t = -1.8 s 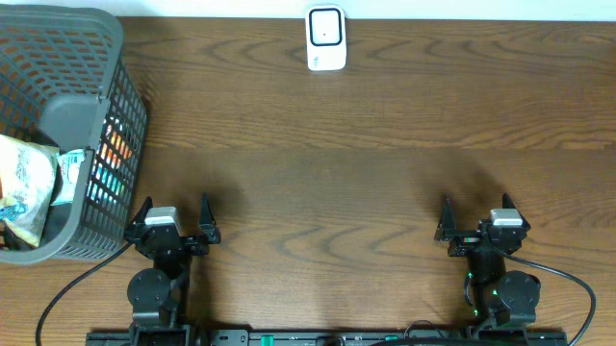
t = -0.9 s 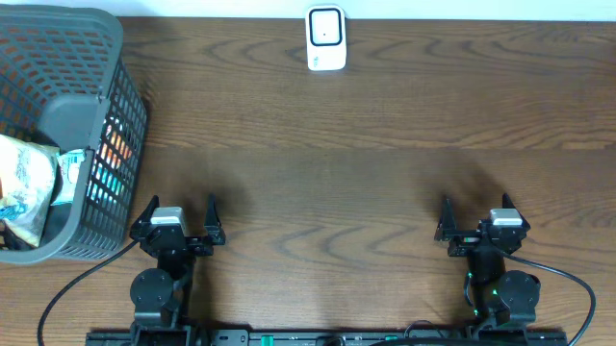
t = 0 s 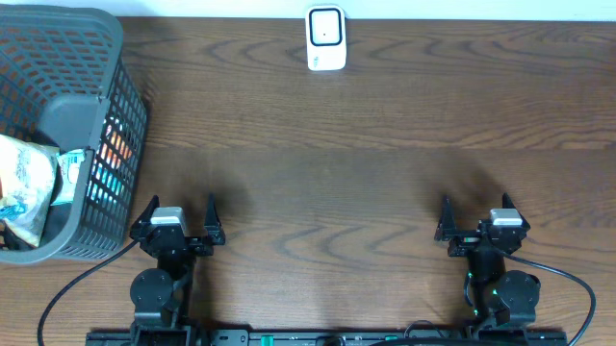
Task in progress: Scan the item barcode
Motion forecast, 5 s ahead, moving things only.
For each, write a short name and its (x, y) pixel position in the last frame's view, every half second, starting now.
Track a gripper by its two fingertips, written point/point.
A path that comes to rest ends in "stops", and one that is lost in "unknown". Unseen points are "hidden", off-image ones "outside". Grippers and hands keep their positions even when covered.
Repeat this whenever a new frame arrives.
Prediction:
robot's left gripper: (160, 197)/(211, 196) (160, 197)/(211, 196) (160, 197)/(211, 196) (160, 197)/(211, 196) (160, 197)/(211, 196) (168, 195)/(218, 197) (141, 182)/(203, 204) (84, 59)/(165, 67) (49, 25)/(127, 30) outside outside/(26, 133)

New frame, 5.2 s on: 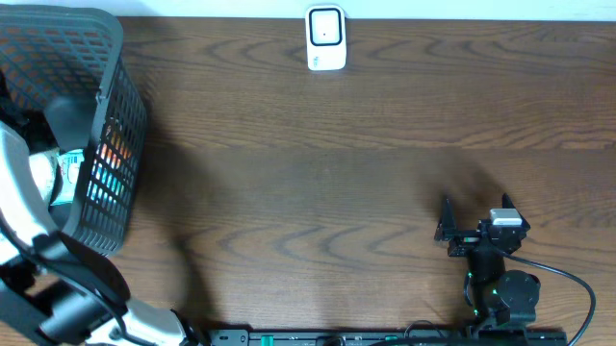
large white snack bag: (15, 189) (15, 189) (17, 190) (32, 189) (65, 186) (98, 183) (140, 194) (197, 227) (254, 260) (276, 273) (272, 283)
robot's left gripper: outside/(35, 138) outside/(45, 146) (12, 157)/(43, 147) (14, 160)/(46, 149) (22, 153)/(24, 152) outside outside (193, 92)/(228, 81) (251, 220)/(302, 225) (283, 247)/(331, 254) (281, 251)/(327, 258)

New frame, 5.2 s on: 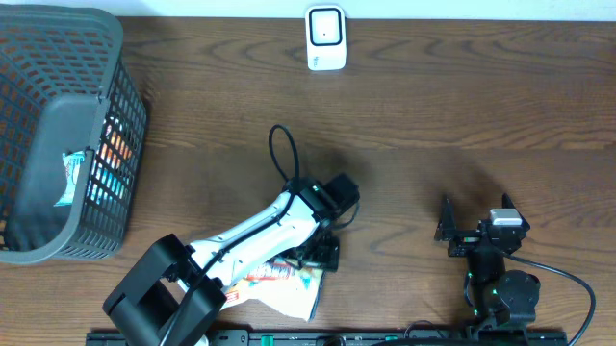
large white snack bag: (269, 289) (265, 298) (265, 298) (269, 292) (267, 250) (269, 197) (305, 165) (307, 152) (321, 151) (344, 133) (352, 121)
robot's left gripper: (277, 260)/(323, 268) (254, 253)/(302, 256) (248, 292)/(250, 292) (258, 308)/(260, 308) (263, 263)/(265, 263) (255, 196)/(257, 196) (300, 141)/(301, 141) (294, 113)/(295, 113) (287, 161)/(288, 160) (344, 108)/(346, 108) (252, 47)/(276, 46)

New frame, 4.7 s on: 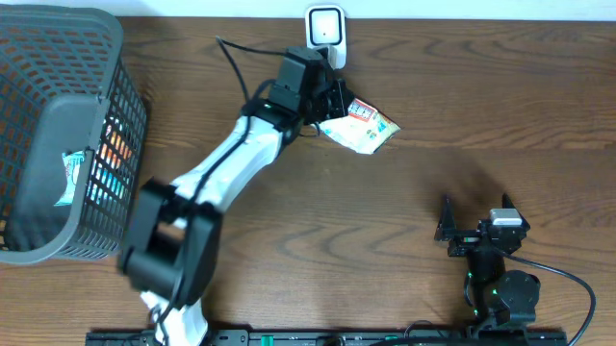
teal wrapped packet: (73, 179) hidden (73, 179) (73, 179) (73, 179) (72, 175) (59, 155) (98, 92) (153, 42) (216, 77) (280, 113)
robot's left gripper: (350, 95)/(352, 94) (101, 39)/(137, 25) outside (50, 179)/(79, 160) (52, 195)/(81, 177) (63, 186)/(83, 173) (64, 169)/(66, 168) outside (195, 43)/(197, 42) (280, 96)/(282, 95) (283, 124)/(285, 124)

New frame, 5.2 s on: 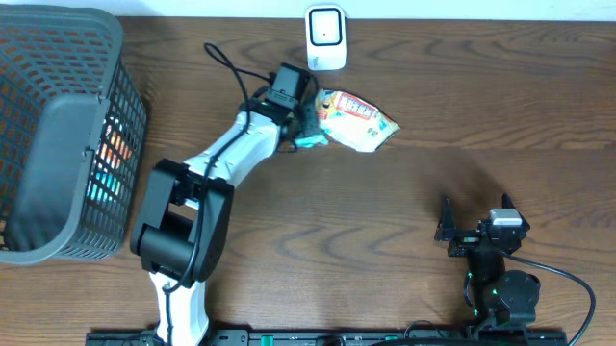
small teal tissue pack: (105, 184) (105, 184) (105, 184) (105, 184) (105, 184) (105, 184) (103, 182) (4, 109) (181, 85) (274, 115) (275, 133)
robot's left gripper: (302, 124)/(308, 123) (289, 85)/(301, 84) (24, 68)/(58, 43) outside/(18, 148) (78, 195)/(94, 168) (93, 204)/(106, 178) (97, 187)/(99, 183) outside (222, 68)/(228, 66) (275, 112)/(282, 111) (256, 112)/(290, 106)

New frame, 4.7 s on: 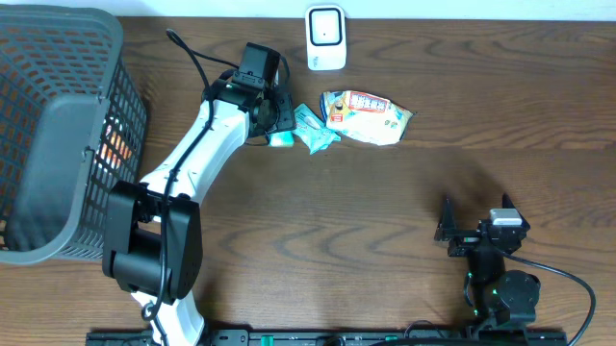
small orange pack: (114, 147) (114, 147) (114, 147) (114, 147) (114, 147) (114, 147) (114, 150) (114, 152) (101, 138) (33, 89) (174, 67)
robot's left gripper: (267, 121)/(292, 117) (208, 67)/(247, 57) outside outside/(18, 128) (28, 155)/(56, 130) (64, 152)/(92, 131) (82, 164)/(112, 142) (94, 166)/(118, 144) (102, 153)/(104, 151) (8, 89)/(10, 86) (166, 56)/(169, 55)

